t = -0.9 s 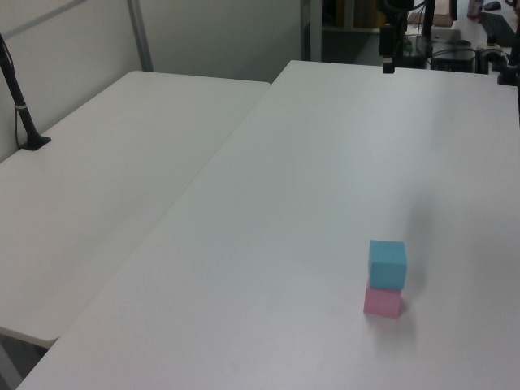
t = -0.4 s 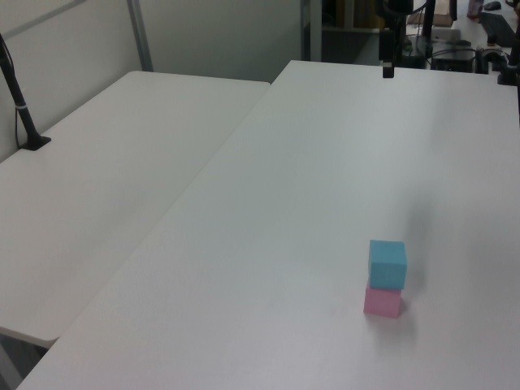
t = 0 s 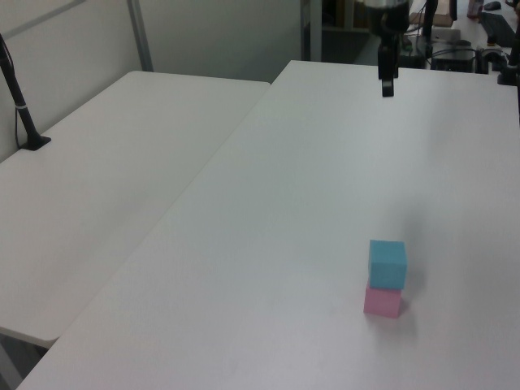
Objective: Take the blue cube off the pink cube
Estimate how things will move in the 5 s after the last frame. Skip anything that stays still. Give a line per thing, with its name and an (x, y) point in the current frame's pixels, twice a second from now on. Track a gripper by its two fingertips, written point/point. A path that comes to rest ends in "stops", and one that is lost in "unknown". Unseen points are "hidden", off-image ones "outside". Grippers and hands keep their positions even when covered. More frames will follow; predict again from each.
blue cube: (388, 265) (388, 265) (386, 269) (382, 240) (364, 161) (341, 116) (335, 110) (332, 117) stops
robot gripper: (388, 96)/(392, 78) (400, 190)/(399, 157) (387, 256)/(387, 222) (375, 254)/(376, 226) (356, 168)/(360, 150) (333, 120)/(340, 107) (327, 112)/(335, 101) (324, 121)/(332, 109) (322, 127)/(332, 113) (318, 116)/(331, 100) (329, 96)/(342, 80)

